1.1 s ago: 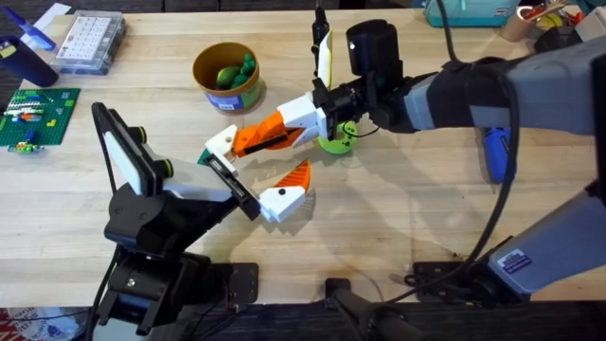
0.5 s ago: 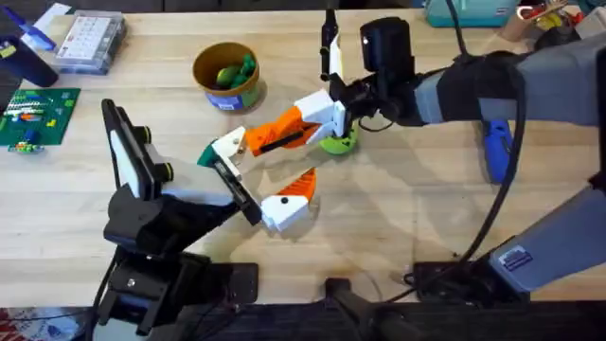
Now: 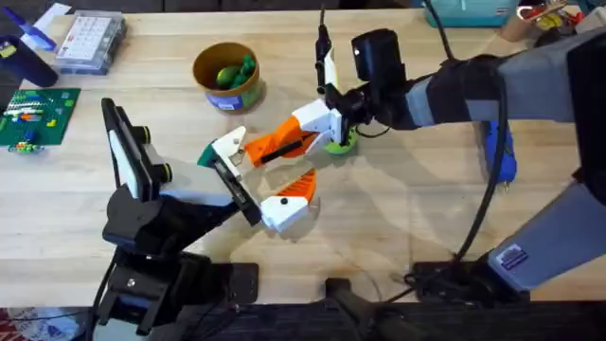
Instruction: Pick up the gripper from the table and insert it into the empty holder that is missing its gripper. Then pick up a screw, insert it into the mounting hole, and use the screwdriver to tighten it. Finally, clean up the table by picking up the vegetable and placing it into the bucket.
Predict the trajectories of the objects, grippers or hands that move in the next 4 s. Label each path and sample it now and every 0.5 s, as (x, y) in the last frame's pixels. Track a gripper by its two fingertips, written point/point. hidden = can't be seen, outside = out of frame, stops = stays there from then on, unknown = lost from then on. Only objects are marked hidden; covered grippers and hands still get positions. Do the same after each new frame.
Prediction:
orange detachable gripper finger: (270, 147) (263, 139) (259, 139) (255, 139) (254, 139) (254, 139) (255, 138) (258, 141) (262, 144)
right gripper: (255, 160)/(260, 164) (245, 154)/(251, 158) (240, 154)/(246, 158) (234, 154)/(241, 157) (232, 154)/(239, 157) (233, 153)/(239, 157) (233, 152)/(240, 156) (235, 143)/(251, 156) (236, 130)/(266, 156)

